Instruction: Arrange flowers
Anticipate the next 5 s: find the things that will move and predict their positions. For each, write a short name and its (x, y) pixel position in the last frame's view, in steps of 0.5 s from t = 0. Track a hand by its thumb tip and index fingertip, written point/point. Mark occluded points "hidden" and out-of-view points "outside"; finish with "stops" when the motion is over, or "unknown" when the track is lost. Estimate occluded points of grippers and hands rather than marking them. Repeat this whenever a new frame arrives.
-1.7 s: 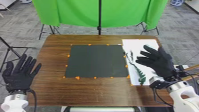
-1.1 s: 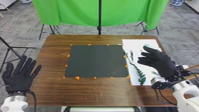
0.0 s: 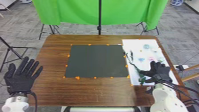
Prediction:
green fern leaf: (140, 74) (139, 74) (139, 75) (139, 75) (140, 76) (140, 76) (139, 76) (138, 75) (137, 75) (117, 72) (93, 69)
left hand: (12, 64)/(27, 57) (13, 64)/(27, 58) (13, 65)/(27, 58) (12, 65)/(27, 58) (12, 65)/(27, 58) (12, 65)/(27, 58) (12, 65)/(27, 59) (13, 66)/(28, 59) (13, 66)/(29, 60) (16, 66)/(31, 60) (20, 66)/(34, 61)
right hand: (139, 72)/(152, 62) (139, 74)/(149, 64) (138, 75)/(146, 66) (138, 77)/(144, 68) (138, 74)/(144, 67) (134, 72)/(145, 65) (134, 73)/(144, 66) (136, 74)/(143, 67) (137, 76)/(142, 68) (118, 70)/(121, 62) (95, 65)/(96, 57)

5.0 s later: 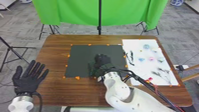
green fern leaf: (93, 69) (84, 69) (77, 70) (76, 71) (76, 71) (77, 71) (78, 71) (79, 69) stops
left hand: (20, 66)/(34, 61) (24, 65)/(37, 60) (27, 64)/(39, 59) (26, 65)/(37, 60) (23, 67)/(35, 61) (24, 67)/(36, 61) (26, 66)/(38, 61) (26, 66)/(39, 61) (28, 66)/(40, 61) stops
right hand: (95, 65)/(96, 57) (84, 66)/(86, 58) (76, 68)/(78, 60) (73, 70)/(76, 60) (70, 69)/(75, 60) (74, 77)/(77, 68) (73, 78)/(76, 68) (72, 75)/(74, 66) (74, 74)/(75, 65) (72, 73)/(74, 65) (71, 71)/(75, 61)

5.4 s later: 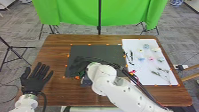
olive branched sprig: (162, 75) (162, 75) (162, 75) (162, 75) (162, 75) hidden hidden (162, 75) (162, 72) (151, 66) (123, 61)
left hand: (29, 68)/(40, 63) (26, 69)/(38, 65) (30, 69)/(41, 65) (28, 70)/(40, 65) (28, 70)/(40, 65) (26, 71)/(38, 66) (24, 73)/(35, 68) (22, 74)/(34, 68) (23, 74)/(34, 68) (24, 73)/(36, 68) (27, 72)/(39, 67)
right hand: (70, 68)/(76, 58) (85, 70)/(86, 62) (73, 82)/(78, 71) (73, 82)/(78, 70) (82, 65)/(91, 55) (123, 59)/(133, 50) (151, 63)/(161, 56) (160, 70)/(169, 63) (161, 71)/(169, 65) (150, 66)/(158, 60) (123, 61)/(129, 55)

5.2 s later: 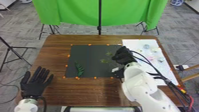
olive branched sprig: (111, 59) (102, 62) (95, 66) (92, 69) stops
left hand: (28, 72)/(40, 67) (33, 69)/(44, 65) (37, 66)/(48, 63) (37, 66)/(48, 62) (32, 69)/(43, 64) (30, 70)/(41, 65) (29, 71)/(40, 66) (30, 71)/(41, 66) (31, 70)/(43, 65) (30, 71)/(42, 66) (29, 71)/(41, 67)
right hand: (112, 58)/(117, 53) (103, 62)/(107, 56) (95, 65)/(99, 60) (91, 66)/(96, 59) (89, 62)/(97, 55) (89, 67)/(96, 60) (88, 75)/(94, 66) (86, 78)/(92, 69) (85, 77)/(91, 68) (100, 62)/(108, 55) (124, 54)/(133, 47)

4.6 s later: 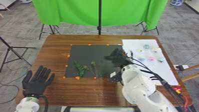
dark green forked sprig: (129, 58) (129, 58) (129, 58) (129, 58) (127, 58) (121, 59) (111, 63) (110, 68) (112, 68) stops
right hand: (105, 58)/(114, 50) (129, 54)/(138, 46) (129, 55)/(134, 46) (128, 56)/(133, 46) (127, 54)/(131, 45) (122, 51)/(126, 42) (112, 56)/(116, 47) (111, 63)/(115, 55) (109, 64)/(117, 56) (111, 63)/(121, 56) (108, 69)/(116, 62)

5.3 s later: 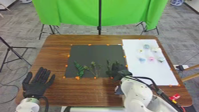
left hand: (30, 72)/(42, 68) (30, 72)/(42, 67) (31, 72)/(43, 67) (33, 70)/(45, 66) (34, 70)/(45, 65) (33, 70)/(45, 66) (34, 69)/(45, 65) (37, 66)/(47, 62) (38, 65)/(48, 61) stops
right hand: (106, 72)/(113, 65) (121, 66)/(127, 57) (138, 55)/(144, 45) (137, 60)/(142, 51) (135, 60)/(139, 51) (108, 56)/(110, 48) (72, 55)/(71, 49) (64, 61)/(63, 56) (65, 64)/(64, 59) (66, 67)/(65, 63) (67, 68)/(66, 63)

